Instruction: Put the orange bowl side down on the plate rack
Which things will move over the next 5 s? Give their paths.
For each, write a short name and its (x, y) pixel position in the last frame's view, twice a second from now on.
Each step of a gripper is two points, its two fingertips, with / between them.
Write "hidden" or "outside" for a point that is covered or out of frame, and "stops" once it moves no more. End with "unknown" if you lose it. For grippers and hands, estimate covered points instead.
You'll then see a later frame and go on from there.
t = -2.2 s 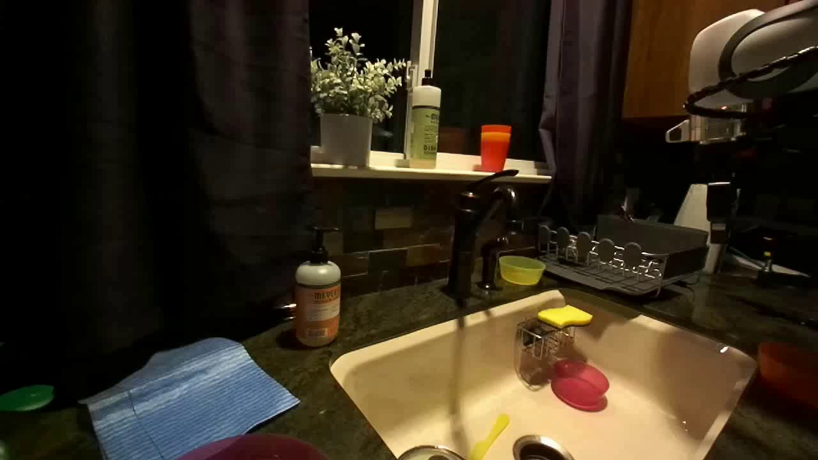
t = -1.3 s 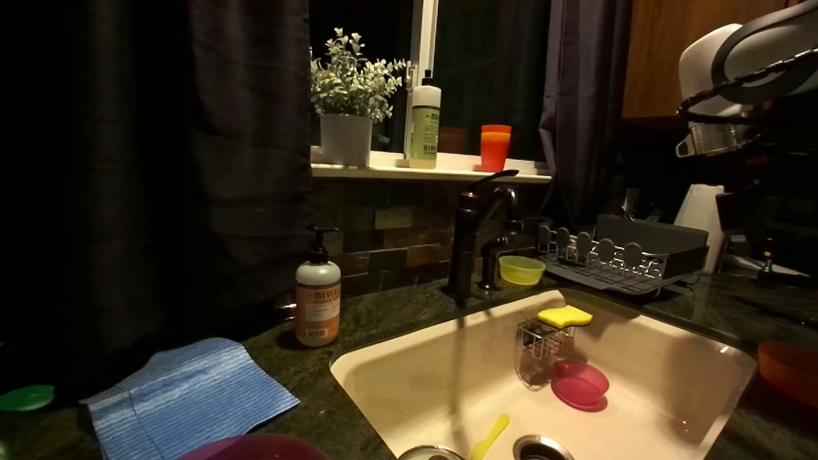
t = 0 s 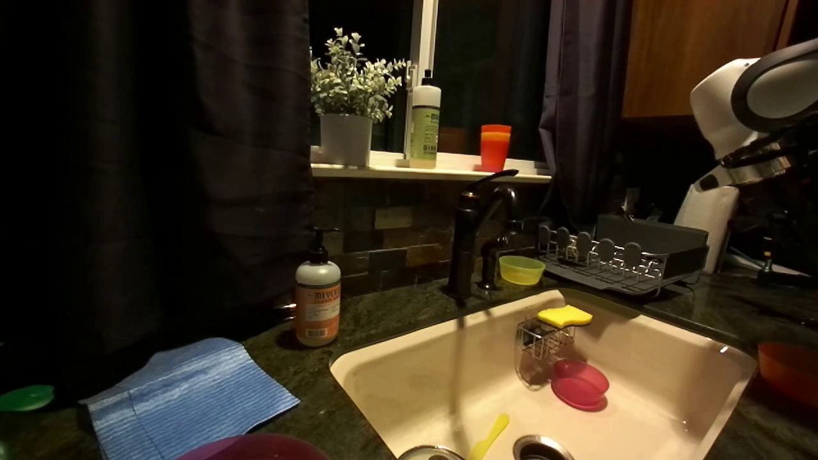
orange bowl: (805, 374) (805, 374) (805, 374) (805, 374) (805, 374) (805, 374) (804, 373) (791, 366) (777, 354) (751, 301) (710, 245)
gripper: (808, 266)/outside outside (800, 287)/(810, 307) outside outside outside/(814, 343) outside/(801, 354) (809, 358)/(803, 362) (795, 346)/(793, 347) (768, 282)/(767, 283) (725, 223)/(724, 224)

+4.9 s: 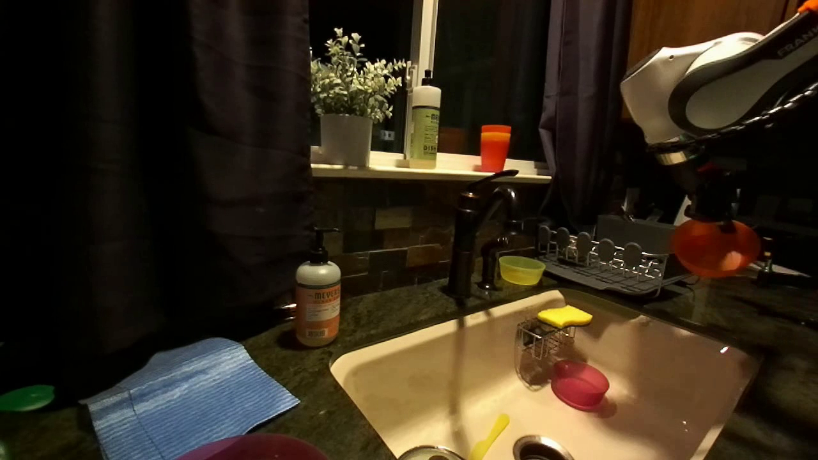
orange bowl: (714, 248) (688, 227) (679, 214) (669, 212) (658, 214) (651, 218) (644, 221) (638, 229) (632, 240) (626, 251) (625, 254)
gripper: (731, 228)/(730, 229) (702, 206)/(701, 207) (696, 191)/(695, 193) (685, 190)/(684, 191) (675, 191)/(674, 192) (669, 192)/(668, 193) (657, 198)/(656, 199) (654, 200)/(653, 203) (658, 201)/(648, 219) (659, 193)/(639, 228) (674, 182)/(649, 214)

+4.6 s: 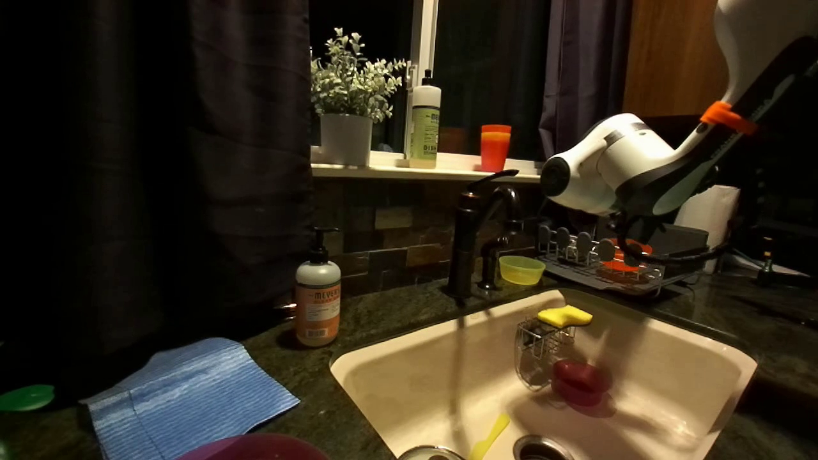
orange bowl: (625, 253) (625, 254) (625, 255) (625, 256) (625, 256) (625, 256) (625, 256) (622, 243) (619, 229) (609, 217) (600, 213)
gripper: (662, 190)/(640, 225) (680, 180)/(655, 210) (698, 193)/(672, 214) (681, 222)/(657, 235) (678, 221)/(653, 233) (663, 232)/(635, 239) (644, 248)/(624, 253) (633, 244)/(629, 245) (634, 219)/(634, 220) (620, 195)/(620, 196) (608, 196)/(607, 197)

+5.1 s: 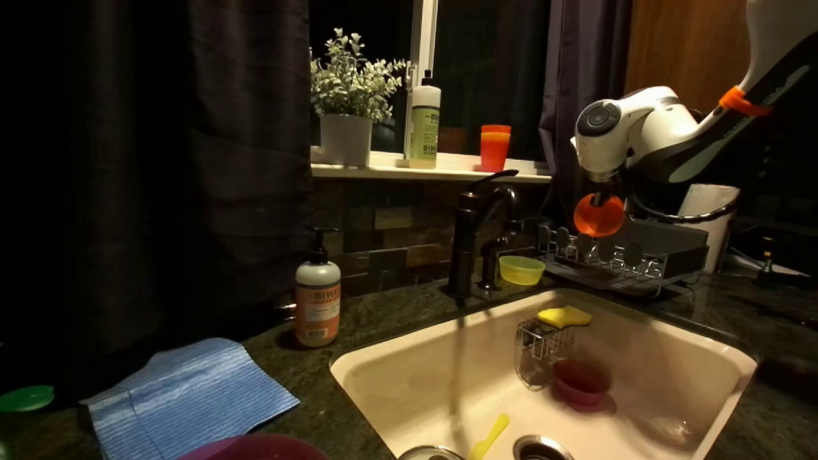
gripper: (606, 195)/(605, 196) (600, 192)/(600, 193) (597, 195)/(596, 196) (593, 199)/(593, 200) (589, 200)/(589, 201) (590, 199)/(588, 215) (592, 193)/(587, 226) (602, 181)/(593, 213) (612, 176)/(596, 208) (607, 190)/(584, 216) (622, 183)/(593, 204)

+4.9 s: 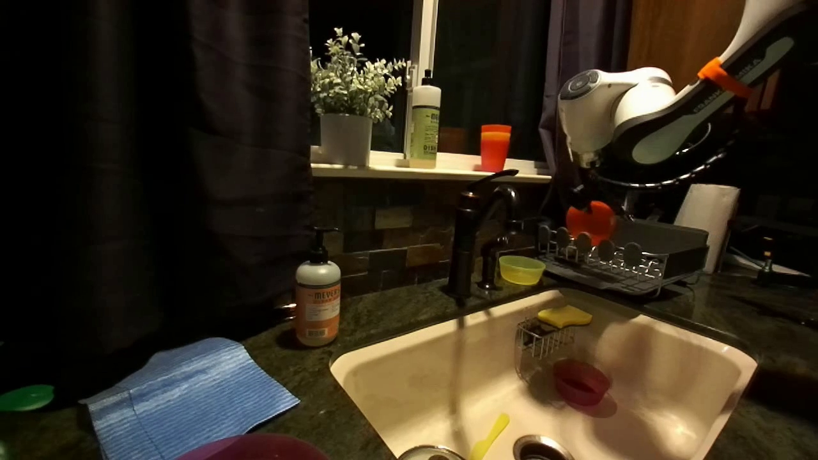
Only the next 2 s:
gripper: (617, 187)/(590, 210) (639, 169)/(607, 185) (657, 162)/(625, 169) (669, 163)/(637, 166) (670, 162)/(637, 164)

